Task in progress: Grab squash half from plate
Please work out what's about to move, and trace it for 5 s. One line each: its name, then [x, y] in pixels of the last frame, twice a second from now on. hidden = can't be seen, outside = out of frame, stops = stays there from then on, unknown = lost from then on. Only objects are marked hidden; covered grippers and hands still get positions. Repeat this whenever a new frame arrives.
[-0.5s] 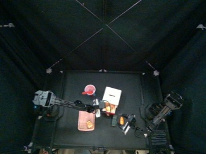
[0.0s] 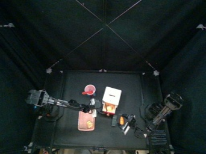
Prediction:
robot's left gripper: [102, 110] [93, 115] [84, 119] [84, 127] [89, 124] [89, 124] [88, 126] [89, 125] [90, 125] [90, 125] [90, 123]

